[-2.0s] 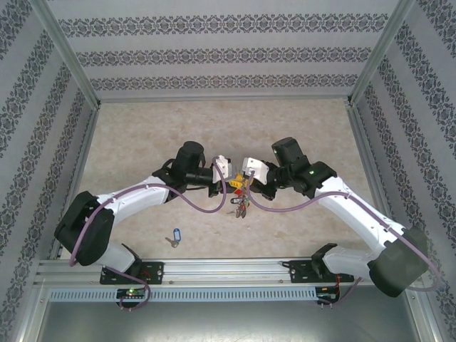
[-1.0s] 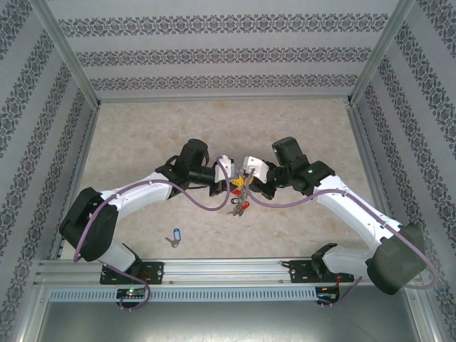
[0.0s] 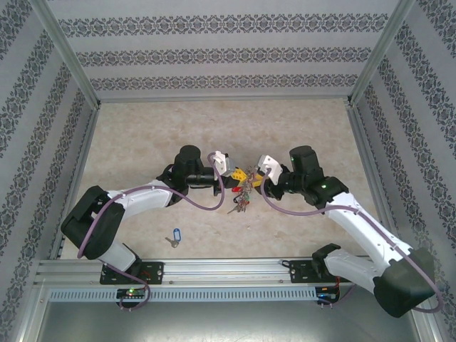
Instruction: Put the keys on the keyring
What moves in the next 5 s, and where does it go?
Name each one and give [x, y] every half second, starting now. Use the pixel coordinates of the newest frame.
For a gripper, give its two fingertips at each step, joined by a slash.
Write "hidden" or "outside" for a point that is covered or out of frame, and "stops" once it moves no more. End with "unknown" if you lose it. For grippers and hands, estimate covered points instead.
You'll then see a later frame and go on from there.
robot's right gripper: [253, 184]/[256, 178] [248, 185]/[252, 177] [251, 182]/[251, 182] [248, 187]/[249, 185] [253, 182]/[257, 175] [250, 177]/[252, 173] [249, 177]/[249, 177] [248, 179]/[248, 179] [247, 182]/[247, 182] [247, 182]/[248, 180] [250, 182]/[251, 180]

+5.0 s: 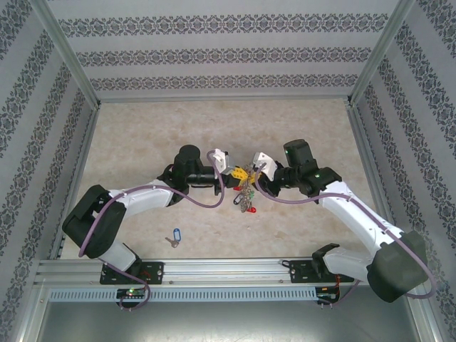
robot's right gripper: [250, 182]/[251, 180] [250, 182]/[250, 182] [250, 183]/[251, 181] [254, 182]/[258, 175] [251, 174]/[253, 169] [250, 176]/[250, 176] [249, 180]/[249, 179] [247, 182]/[247, 182] [247, 181]/[247, 181] stops

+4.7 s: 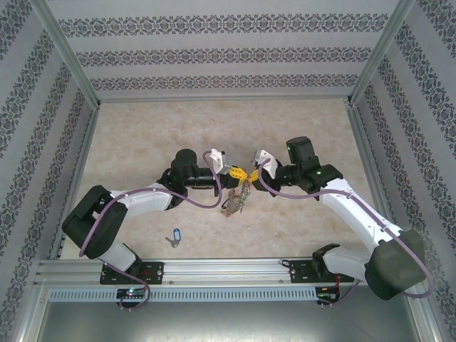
robot's left gripper: [247, 177]/[247, 177] [247, 176]/[247, 176] [246, 178]/[247, 181] [243, 181]/[243, 186] [243, 180]/[243, 185] [243, 181]/[243, 182] [243, 180]/[243, 181] stops

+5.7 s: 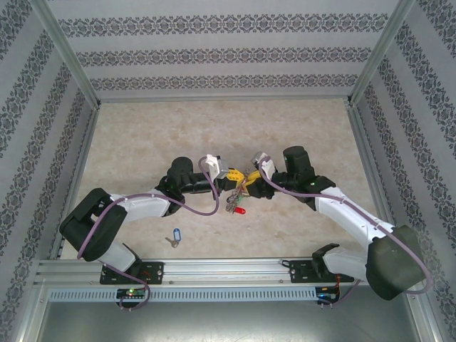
robot's right gripper: [243, 186]/[246, 181] [246, 185]/[247, 184] [252, 184]/[256, 178] [246, 179]/[248, 173] [246, 183]/[247, 180] [246, 183]/[247, 179] [246, 183]/[246, 183] stops

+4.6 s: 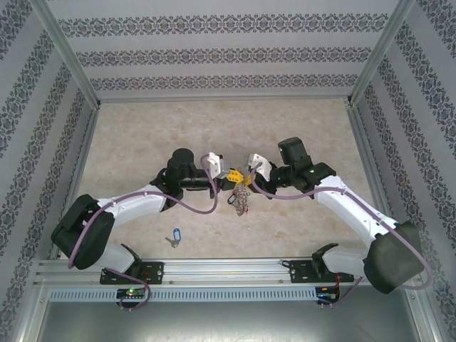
robot's right gripper: [245, 185]/[246, 184] [244, 184]/[244, 184] [253, 183]/[255, 179] [247, 180]/[250, 174] [247, 180]/[249, 176] [243, 181]/[244, 179] [249, 178]/[251, 174] [248, 176]/[250, 170] [245, 177]/[246, 173] [244, 178]/[244, 178] [246, 180]/[250, 171]

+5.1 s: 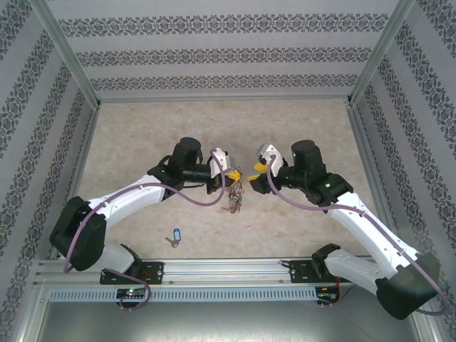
large metal keyring with tagged keys: [236, 190] [247, 187] [253, 186] [254, 185] [256, 184] [257, 177] [257, 156] [251, 151] [244, 146] [243, 145] [242, 143]
robot's left gripper: [240, 178]/[240, 178] [255, 169]/[255, 169] [256, 171]/[256, 172] [257, 171]/[257, 171] [257, 169]/[257, 170] [252, 153]/[259, 164] [225, 134]/[236, 141] [224, 132]/[234, 135] [229, 140]/[236, 142] [232, 140]/[234, 140] [231, 138]/[232, 138]
robot's right gripper: [248, 179]/[255, 169] [251, 180]/[262, 179] [252, 189]/[264, 189] [248, 187]/[258, 185] [256, 186]/[259, 185] [262, 179]/[265, 179] [263, 156]/[264, 158] [259, 149]/[260, 150] [256, 145]/[257, 147] [255, 146]/[255, 147] [255, 142]/[255, 143]

